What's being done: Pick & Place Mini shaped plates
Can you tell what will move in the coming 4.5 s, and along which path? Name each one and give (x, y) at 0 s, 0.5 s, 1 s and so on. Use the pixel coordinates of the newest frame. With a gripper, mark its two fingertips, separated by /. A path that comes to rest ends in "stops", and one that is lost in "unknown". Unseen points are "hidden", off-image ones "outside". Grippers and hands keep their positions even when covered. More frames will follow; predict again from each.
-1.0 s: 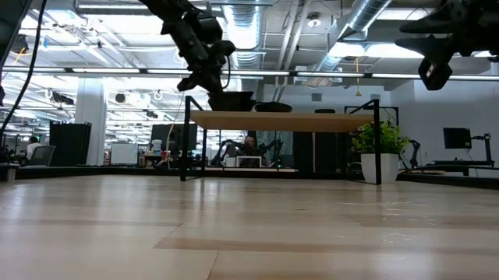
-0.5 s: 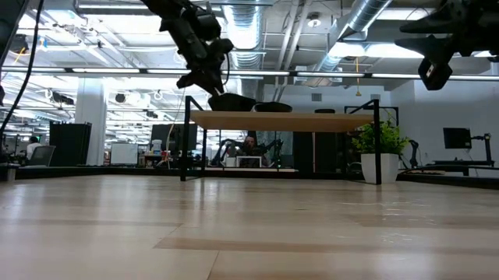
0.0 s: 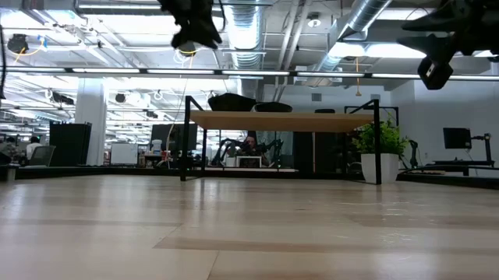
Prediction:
robot's left gripper: (217, 52)/(220, 47) (188, 23)/(188, 15) (164, 18)/(161, 8) (127, 2)/outside (117, 16)/(109, 5) (116, 18)/(107, 8) (121, 20)/(113, 11) stops
robot's right gripper: (402, 28)/(397, 39) (405, 25)/(400, 37) (405, 21)/(400, 33) (414, 0)/(406, 12) (410, 15)/(401, 26) stops

